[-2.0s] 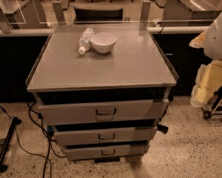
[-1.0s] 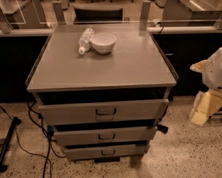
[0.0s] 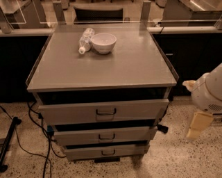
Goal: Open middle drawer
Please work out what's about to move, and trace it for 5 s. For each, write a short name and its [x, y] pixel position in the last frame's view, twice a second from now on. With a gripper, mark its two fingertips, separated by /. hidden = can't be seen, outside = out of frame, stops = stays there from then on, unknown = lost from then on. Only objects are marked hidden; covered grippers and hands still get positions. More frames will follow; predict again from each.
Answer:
robot gripper: [183, 83]/[189, 139] [175, 100]/[182, 149] [171, 117]/[176, 162] [168, 123]/[173, 166] [164, 128]/[170, 170] [161, 132]/[168, 173] [158, 133]/[167, 175] [155, 132]/[162, 173] [153, 132]/[161, 173] [149, 128]/[155, 169] [146, 124]/[151, 162]

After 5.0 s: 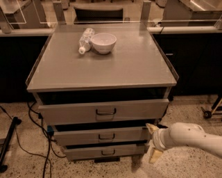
robot gripper: [146, 124]/[151, 162] [145, 122]/[149, 158] [145, 121]/[148, 154] [143, 121]/[145, 151] [141, 121]/[143, 152] [140, 121]/[143, 153] [139, 121]/[143, 154] [140, 123]/[145, 155] [141, 124]/[147, 157] [142, 127]/[150, 159] [144, 130]/[154, 163]

